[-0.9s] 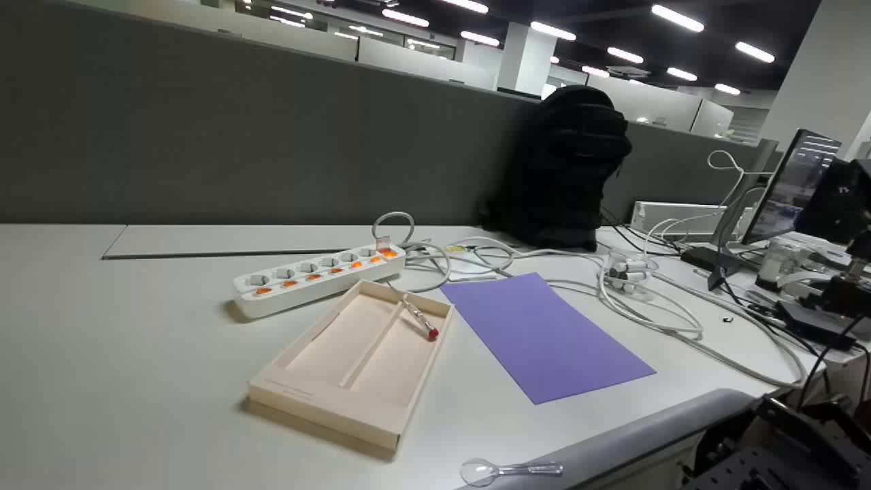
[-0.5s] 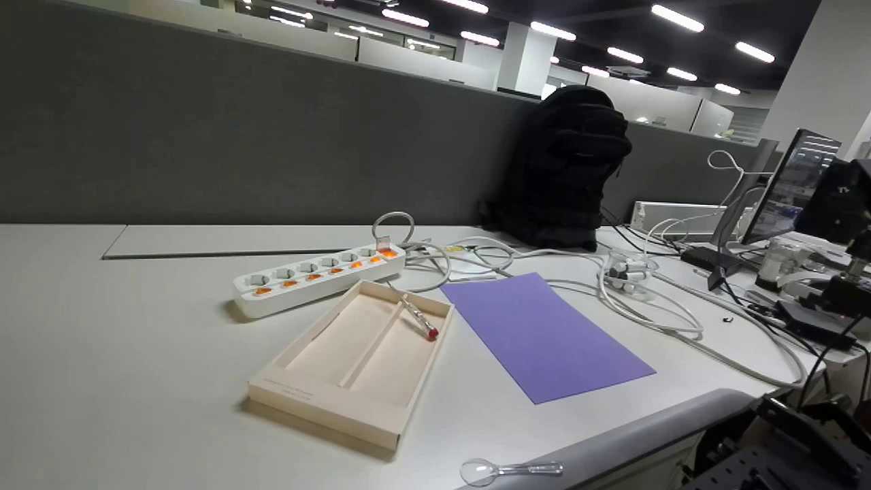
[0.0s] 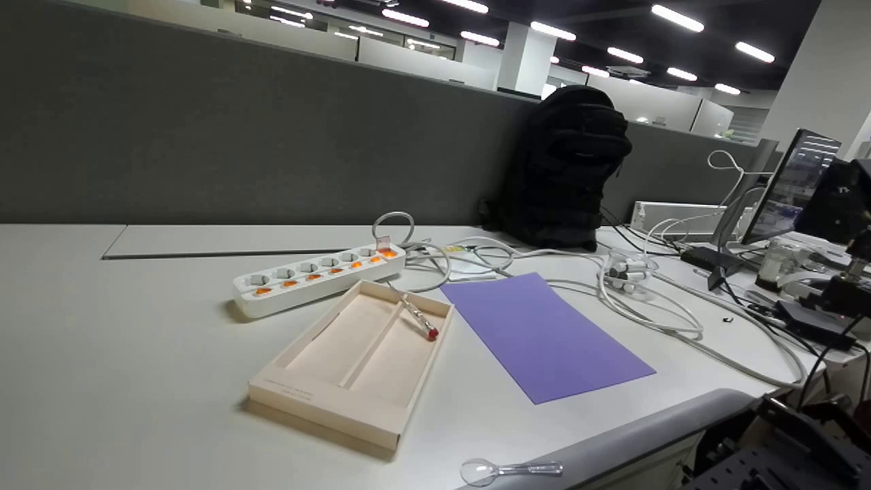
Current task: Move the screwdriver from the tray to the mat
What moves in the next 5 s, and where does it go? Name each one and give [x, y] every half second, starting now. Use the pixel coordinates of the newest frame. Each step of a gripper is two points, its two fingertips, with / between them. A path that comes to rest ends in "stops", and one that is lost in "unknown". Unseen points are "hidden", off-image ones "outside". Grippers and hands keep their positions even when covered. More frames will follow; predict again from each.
gripper: outside outside [585, 61]/[511, 55] [531, 133]/[467, 132] [491, 165]/[440, 170] [482, 189]/[432, 195] [484, 196]/[440, 205] [472, 232]/[450, 247] [448, 254]/[430, 277] [443, 272]/[422, 299] [444, 290]/[420, 317]

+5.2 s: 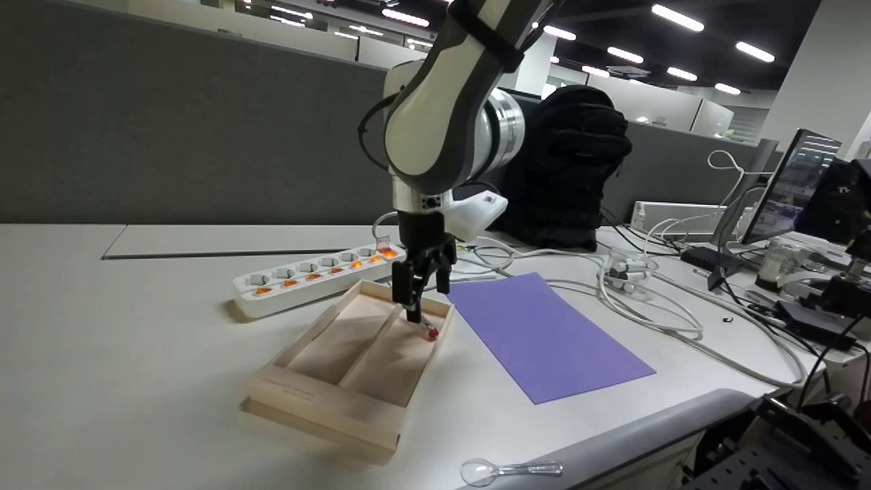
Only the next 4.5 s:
silver screwdriver with red cap: [415, 312] [415, 312] [415, 312] [429, 305] [477, 285] [522, 302] [524, 322] [512, 321] [500, 321] [496, 322]
gripper: [441, 292]/[416, 319] [432, 299]/[406, 325] [419, 311]/[406, 323] [430, 307]/[424, 311] [483, 278]/[476, 281] [522, 301]/[515, 303] [528, 327]/[521, 328] [515, 320]/[508, 320] [503, 323]/[495, 321] [502, 327]/[491, 323]

